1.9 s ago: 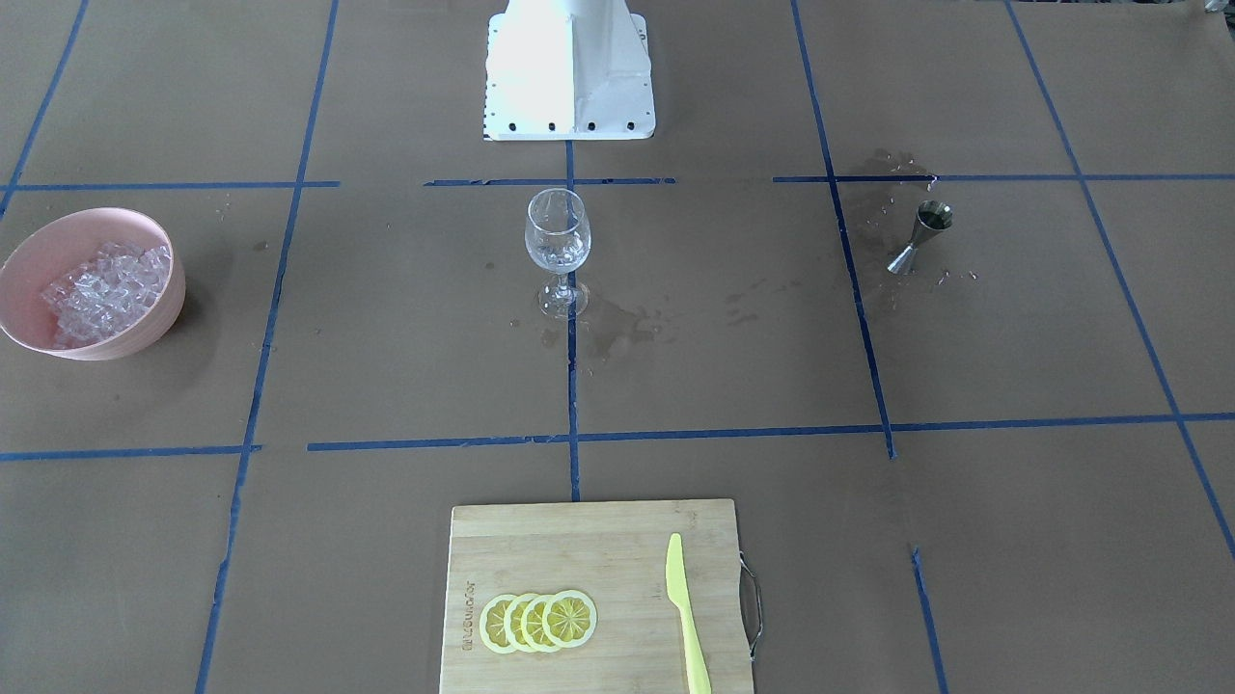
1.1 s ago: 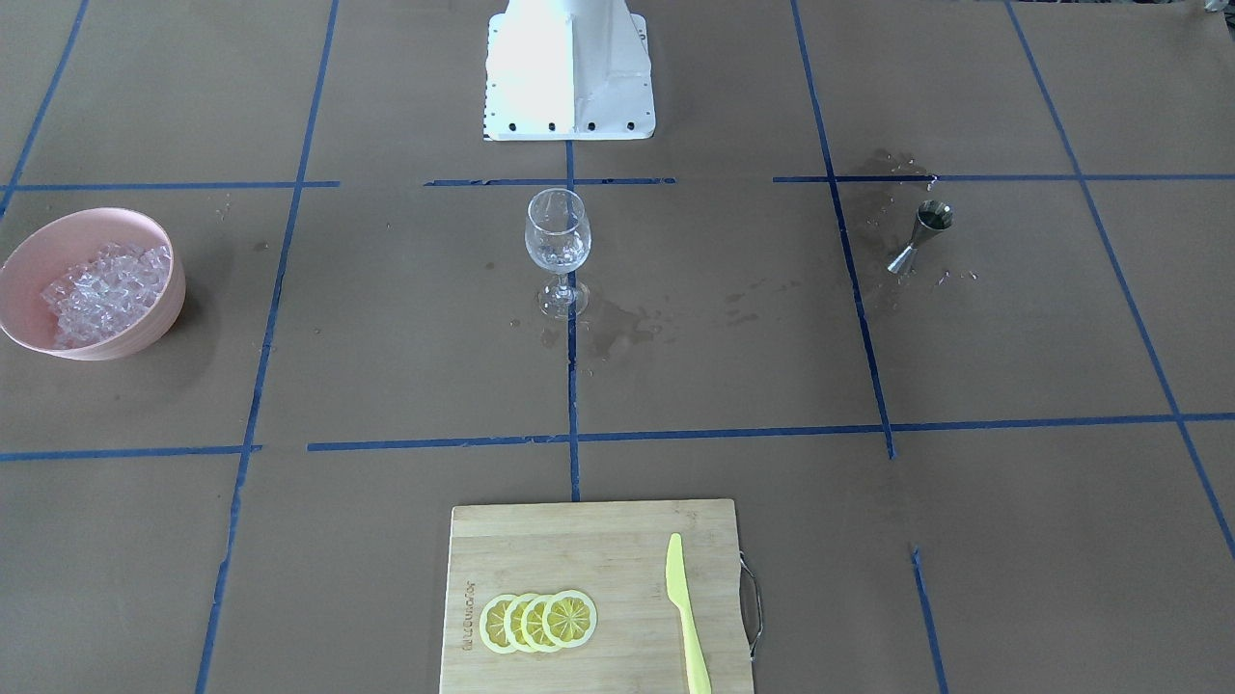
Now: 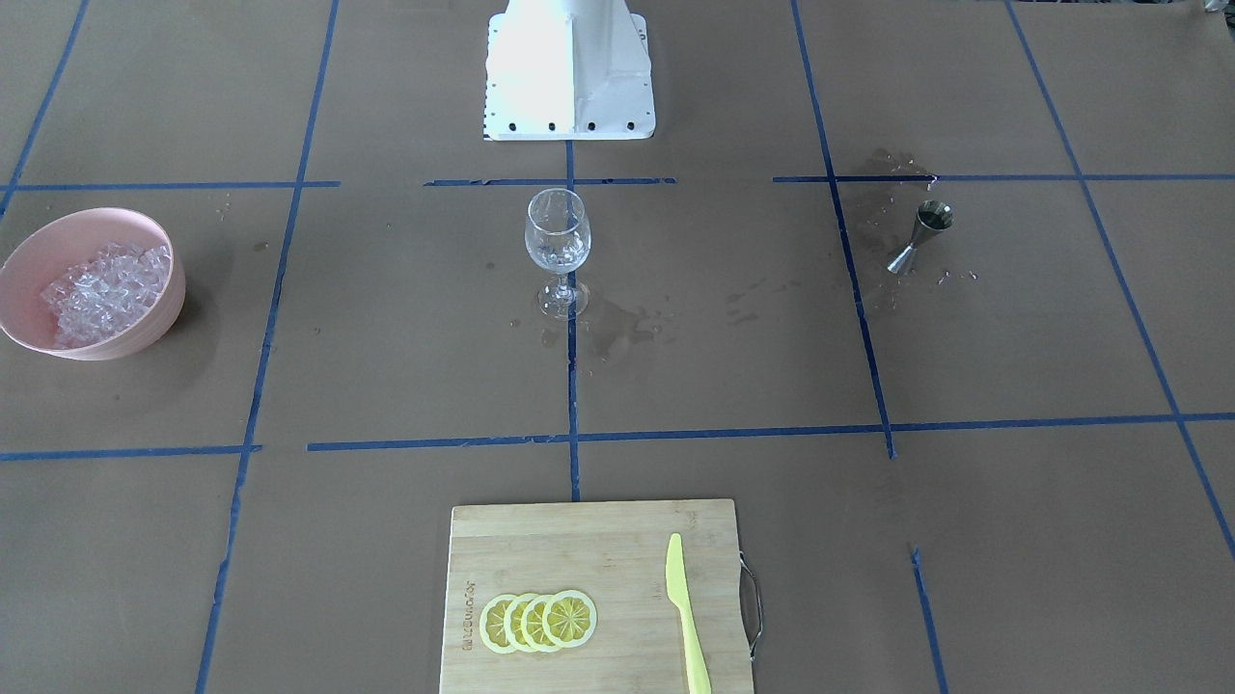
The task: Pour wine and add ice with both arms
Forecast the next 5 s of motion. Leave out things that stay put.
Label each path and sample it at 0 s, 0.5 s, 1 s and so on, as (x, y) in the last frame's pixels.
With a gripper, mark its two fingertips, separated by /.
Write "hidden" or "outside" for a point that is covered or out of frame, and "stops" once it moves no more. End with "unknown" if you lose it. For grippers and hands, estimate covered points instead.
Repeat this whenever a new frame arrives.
robot's left gripper: outside outside outside/(1178, 194) (1154, 223)/(1073, 193) (1095, 206)/(1022, 184) (1034, 199)/(968, 180) (972, 204)/(912, 185) (941, 218)/(882, 204) (949, 226)/(890, 218) (940, 239)/(881, 232) (954, 248)/(892, 245)

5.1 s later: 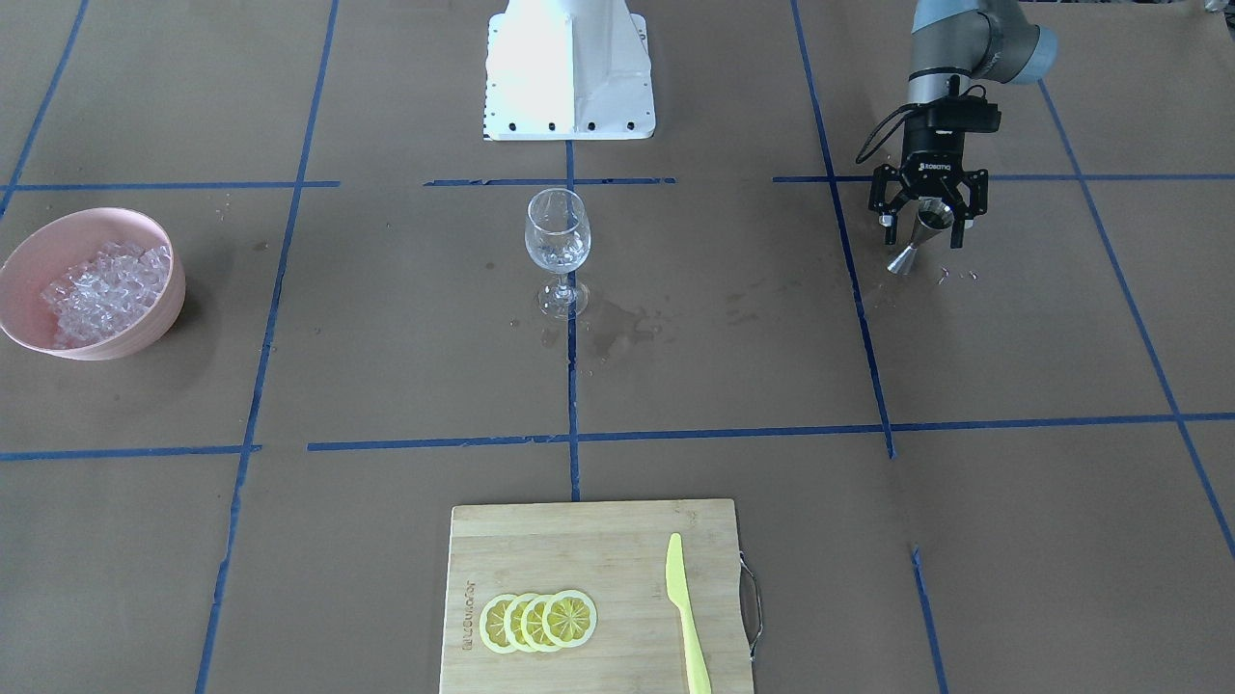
steel jigger: (920, 235) (919, 234) (929, 236) (928, 232) (913, 223) (891, 212) (815, 195) (748, 182) (697, 185) (646, 187) (619, 191)
robot's left gripper: (953, 249)/(893, 246) (937, 260)/(889, 257) (926, 265)/(912, 264) (929, 263)/(915, 262) (928, 260)/(914, 259) (889, 250)/(873, 248) (804, 234)/(788, 231) (721, 222)/(705, 217) (661, 209)/(645, 204) (629, 228)/(615, 225) (618, 231)/(606, 230)

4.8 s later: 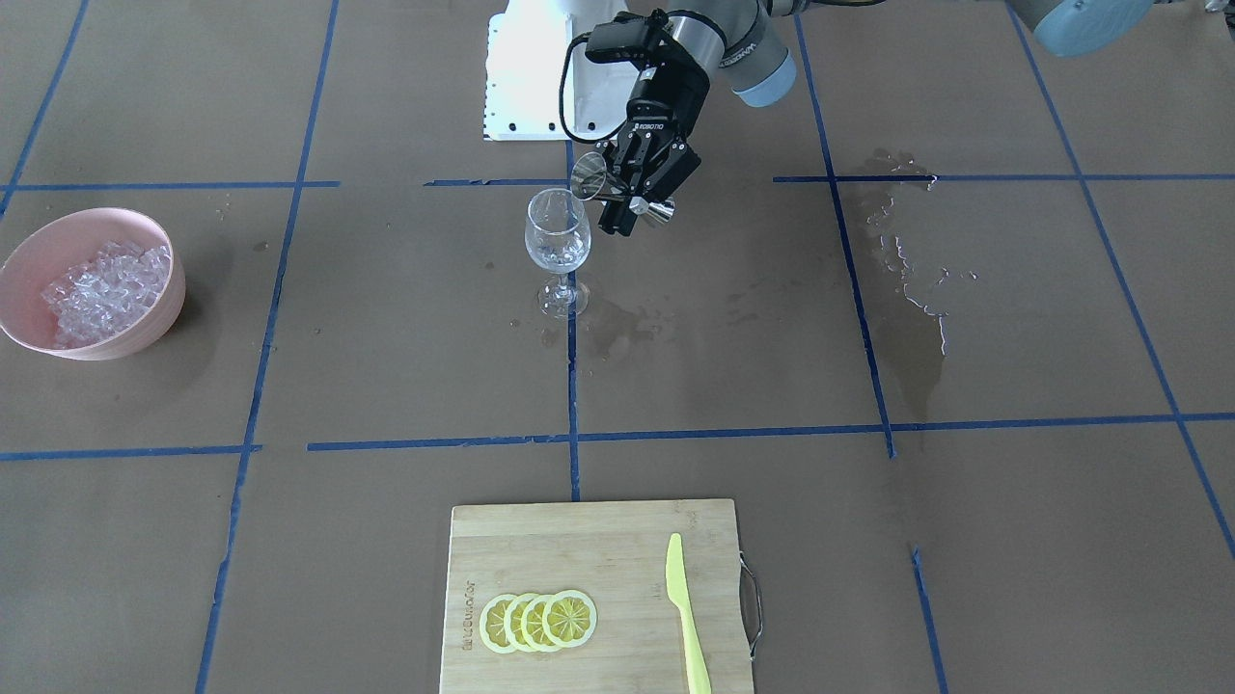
steel jigger: (617, 189) (621, 193) (625, 198) (619, 193) (612, 186) (617, 186) (629, 190) (674, 202) (761, 223) (849, 245) (891, 254)
robot's left gripper: (622, 233)/(609, 231) (618, 230)/(609, 230) (627, 239)/(621, 239) (625, 237)/(622, 237) (611, 226)/(611, 225) (611, 223)/(612, 222) (617, 224)/(613, 223) (668, 247)/(659, 246) (749, 272)/(735, 268) (845, 283)/(829, 279) (944, 294)/(926, 293)

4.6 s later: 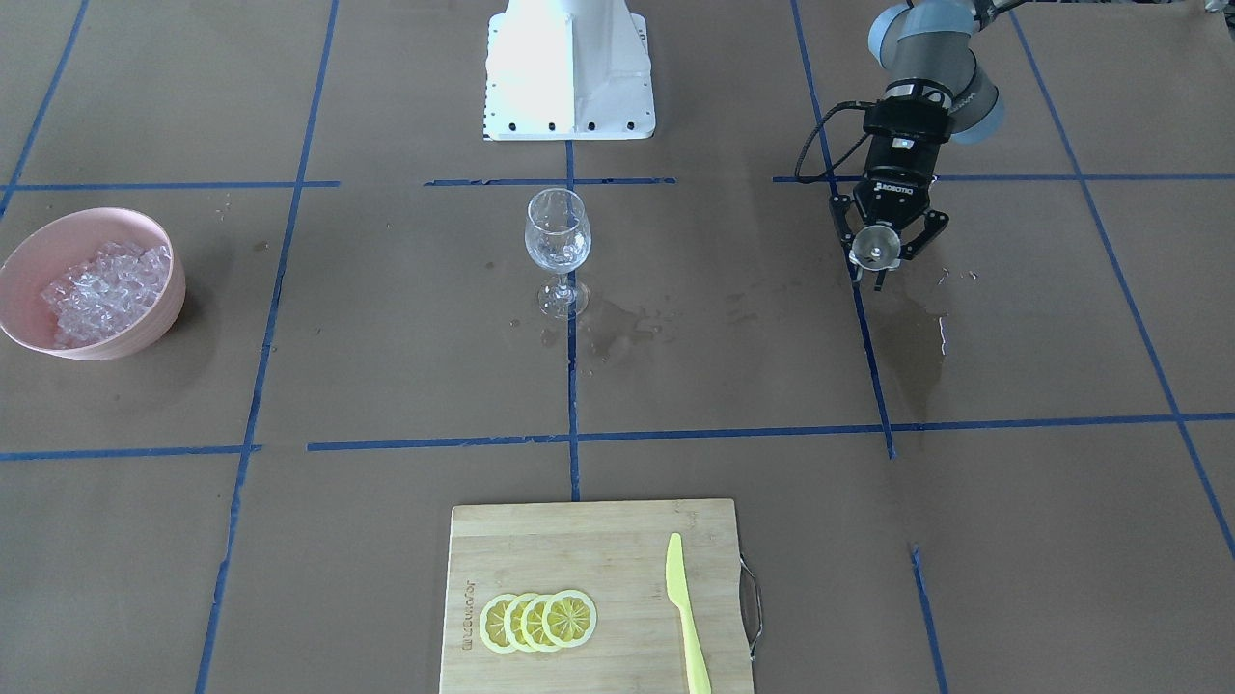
steel jigger: (874, 251) (898, 256) (922, 261) (940, 262) (939, 257) (935, 261) (931, 260) stops
robot's left gripper: (874, 289)/(857, 285) (955, 295)/(938, 294) (928, 299)/(912, 296) (937, 298)/(922, 295) (939, 294)/(920, 291) (934, 291)/(914, 288) (923, 288)/(906, 286) (927, 288)/(906, 285) (934, 289)/(907, 284) (946, 287)/(900, 279) (965, 258)/(901, 241)

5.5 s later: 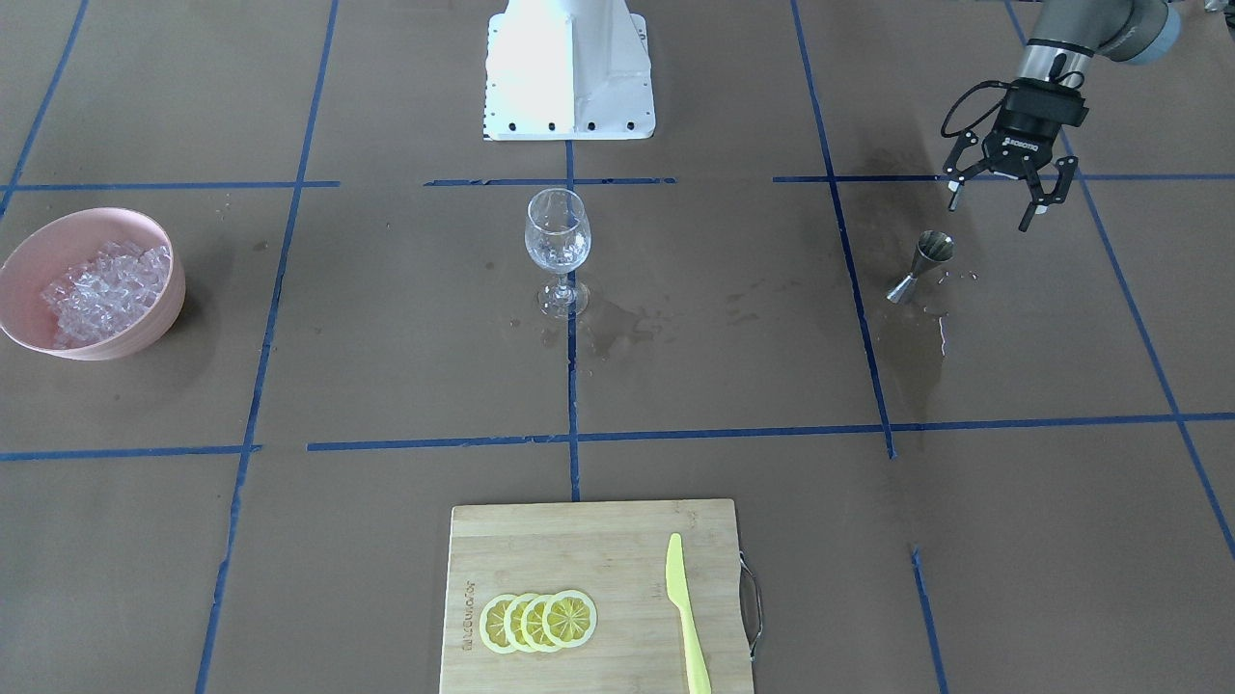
clear ice cube: (106, 280) (106, 280) (106, 280) (106, 280) (106, 277) (106, 274) (155, 264) (338, 236) (513, 208) (551, 214) (558, 247)
robot's left gripper: (1017, 231)/(951, 212) (1095, 238)/(1026, 217) (1171, 245)/(1096, 225) (1187, 244)/(1111, 225) stops
robot's right gripper: outside (2, 301)/outside (70, 290)/(2, 301) (105, 286)/(39, 289) (122, 290)/(58, 292) (108, 293)/(88, 294) (145, 277)/(125, 280) (337, 260)/(320, 263) (533, 209)/(514, 210) (575, 186)/(556, 187) (570, 194)/(525, 194)

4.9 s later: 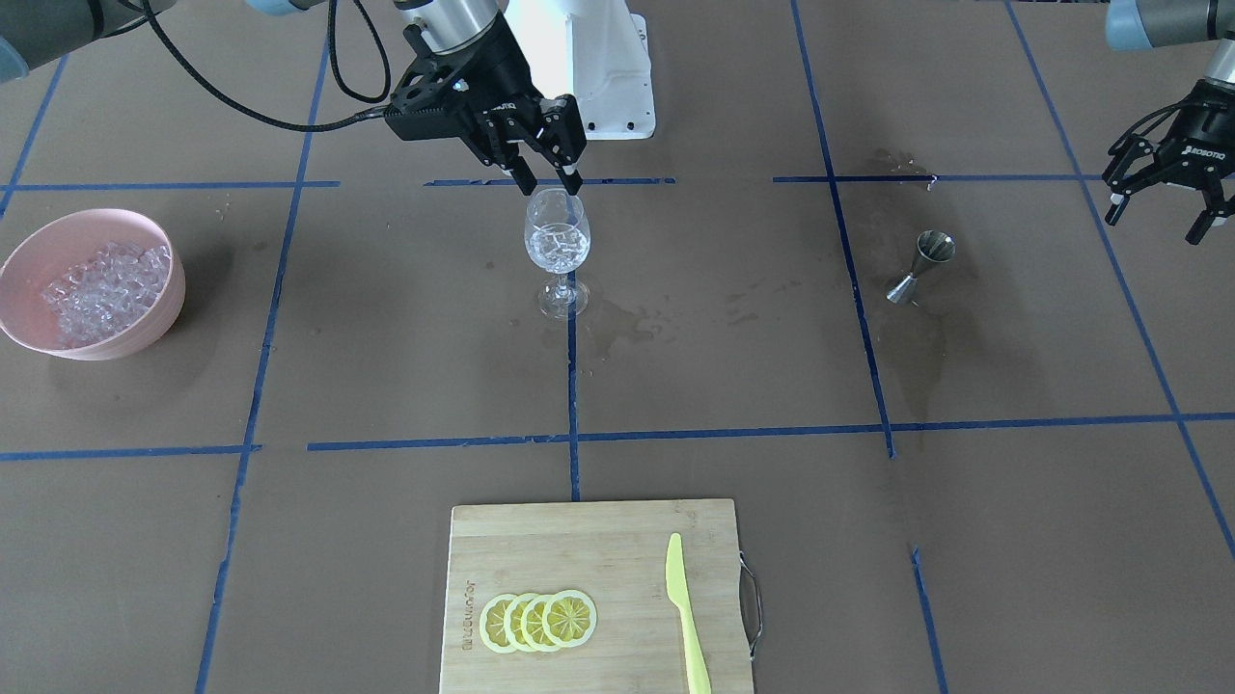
robot's left gripper: (1188, 241)/(1113, 224) (1191, 243)/(1116, 226) (1227, 260)/(1147, 245) outside outside/(1233, 226) outside/(1232, 211) outside/(1227, 217) outside/(1223, 215) stops
robot's right gripper: (577, 189)/(537, 190) (466, 229)/(399, 228) (212, 277)/(134, 279) outside outside outside outside outside outside outside outside

